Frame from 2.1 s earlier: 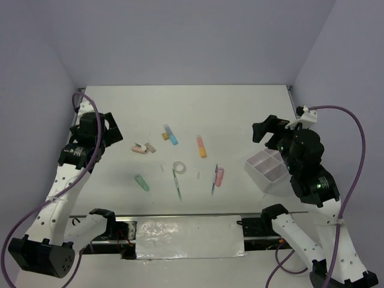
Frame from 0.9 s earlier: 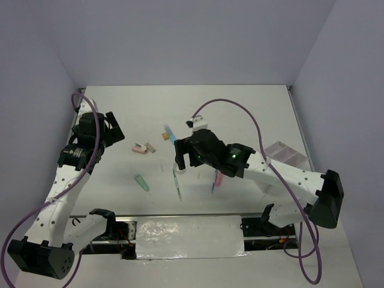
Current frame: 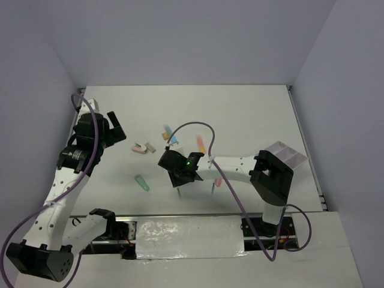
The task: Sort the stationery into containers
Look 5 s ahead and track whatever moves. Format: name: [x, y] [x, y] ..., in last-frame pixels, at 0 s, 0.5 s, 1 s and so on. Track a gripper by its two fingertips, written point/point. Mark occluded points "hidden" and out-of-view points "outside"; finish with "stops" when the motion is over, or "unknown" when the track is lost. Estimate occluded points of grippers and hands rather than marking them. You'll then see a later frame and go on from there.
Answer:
green pen: [177, 185] [177, 184] [178, 183] [191, 171] [221, 154] [249, 153] [251, 153] [248, 154] [241, 155] [235, 156] [200, 161]
robot's left gripper: [99, 138]/[121, 129] [100, 138]/[122, 129] [101, 138]/[123, 129] [107, 138]/[128, 132] [144, 144]/[165, 143] [193, 166]/[205, 168] [191, 171]/[202, 174] [192, 174]/[201, 176] [198, 174]/[198, 174] [192, 154]/[192, 154] [173, 120]/[173, 120]
robot's right gripper: [176, 182]/[183, 179] [176, 187]/[181, 185] [177, 186]/[179, 185] [180, 170]/[182, 170] [224, 151]/[226, 151] [249, 154]/[251, 154] [252, 155]/[254, 155] [249, 157]/[251, 157] [247, 157]/[249, 157] [232, 158]/[234, 158] [191, 166]/[193, 165]

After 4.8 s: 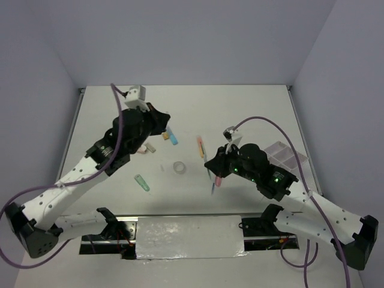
green pen: [206, 161] [185, 161] [186, 159] [187, 157] [187, 157] [187, 156] [187, 155] [186, 153] [185, 150] [186, 152] [186, 155]
clear pen cap: hidden [176, 127] [177, 128] [179, 128] [180, 128] [181, 130] [181, 131] [181, 131] [181, 129] [184, 133] [185, 137]
robot's left gripper: [169, 116]/[169, 116] [176, 128]/[176, 128] [177, 129]/[177, 129] [179, 128]/[179, 128] [180, 129]/[180, 129] [181, 130]/[181, 130] [181, 132]/[181, 132] [181, 132]/[181, 132] [182, 133]/[184, 134] [185, 134]/[186, 135] [188, 142]/[188, 144]
robot's right gripper: [205, 163]/[206, 162] [184, 164]/[186, 163] [185, 162]/[186, 161] [186, 160]/[187, 159] [186, 160]/[187, 159] [186, 159]/[188, 158] [186, 158]/[188, 157] [185, 154]/[186, 153] [183, 151]/[185, 150] [183, 150]/[184, 149] [176, 153]/[177, 152]

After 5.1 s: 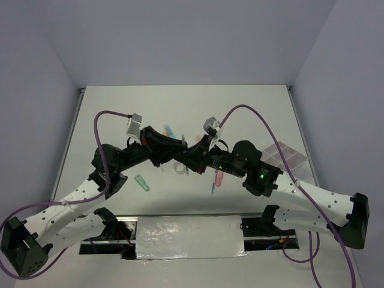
green pen: [185, 155] [186, 154] [184, 153] [184, 152] [184, 144] [179, 134] [177, 131] [181, 132] [184, 132] hidden hidden
robot's left gripper: [186, 143]/[186, 145] [180, 128]/[186, 140] [183, 125]/[187, 131] [186, 130]/[187, 132] [184, 122]/[185, 124] [179, 111]/[181, 112] [177, 108]/[179, 110] [189, 114]/[191, 116] [178, 112]/[195, 120] [149, 115]/[170, 110] [135, 145]/[158, 147]
robot's right gripper: [175, 155]/[176, 153] [175, 154]/[176, 152] [173, 155]/[175, 153] [174, 153]/[175, 151] [174, 143]/[176, 142] [169, 133]/[170, 131] [167, 131]/[168, 129] [173, 135]/[174, 133] [181, 130]/[182, 129] [219, 120]/[221, 119] [295, 127]/[297, 129]

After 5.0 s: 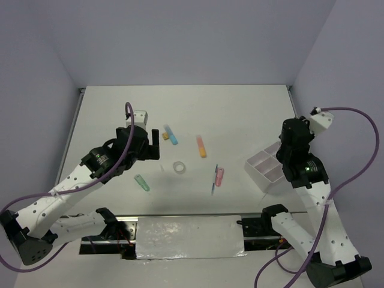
robot's left gripper: [135, 145]/[158, 147] [132, 145]/[155, 147] [136, 147]/[159, 150] [137, 147]/[159, 151] [137, 147]/[160, 151] [136, 147]/[158, 150] [119, 144]/[142, 141] [123, 146]/[146, 144] [125, 147]/[148, 145] stops
robot's right gripper: [295, 127]/[297, 129] [308, 149]/[310, 151] [310, 148]/[312, 149] [309, 151]/[310, 153] [303, 147]/[313, 160] [297, 112]/[312, 128] [216, 129]/[237, 133] [204, 167]/[215, 168] [204, 172]/[215, 173] [209, 175]/[219, 176] [211, 176]/[219, 177]

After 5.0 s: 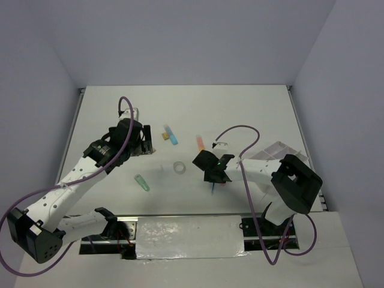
blue pen: [214, 179] [205, 178] [196, 172] [192, 163] [194, 157] [208, 150] [212, 152] [212, 154] [211, 155] [210, 157] [203, 158]
robot's left gripper: [127, 146]/[149, 145] [126, 146]/[149, 144] [124, 145]/[147, 143] [122, 144]/[145, 141] [126, 146]/[149, 142] [149, 165]/[169, 162] [153, 173]/[167, 170] [154, 171]/[166, 167] [155, 169]/[163, 167] [159, 168]/[160, 167] [161, 137]/[163, 137]
robot's right gripper: [210, 177]/[219, 177] [208, 176]/[209, 176] [195, 173]/[195, 173] [191, 161]/[191, 161] [192, 154]/[192, 154] [208, 147]/[208, 147] [211, 149]/[211, 149] [211, 151]/[211, 151] [210, 153]/[210, 153] [209, 154]/[209, 154] [205, 154]/[205, 154]

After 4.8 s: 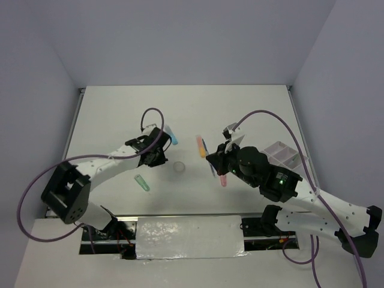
blue pen: [209, 158] [197, 158] [185, 160] [175, 158] [171, 153] [171, 150] [171, 149] [172, 149] [171, 147] [170, 142] [170, 137]
clear pen cap: hidden [151, 113] [153, 117] [157, 121] [161, 122] [163, 122] [164, 122] [162, 122] [163, 122] [164, 122] [163, 119]
robot's left gripper: [160, 162]/[162, 161] [156, 116]/[158, 116] [155, 116]/[156, 117] [156, 121]/[157, 122] [161, 120]/[161, 121] [163, 122]/[163, 123] [164, 121]/[164, 122] [161, 121]/[162, 122] [162, 121]/[163, 122] [164, 122]/[164, 123] [167, 121]/[172, 127]
robot's right gripper: [207, 155]/[207, 155] [199, 153]/[199, 153] [183, 159]/[183, 159] [173, 158]/[173, 158] [169, 151]/[169, 151] [169, 148]/[169, 148] [170, 148]/[170, 148] [170, 148]/[170, 148] [170, 146]/[171, 146] [169, 142]/[169, 142] [170, 134]/[170, 134]

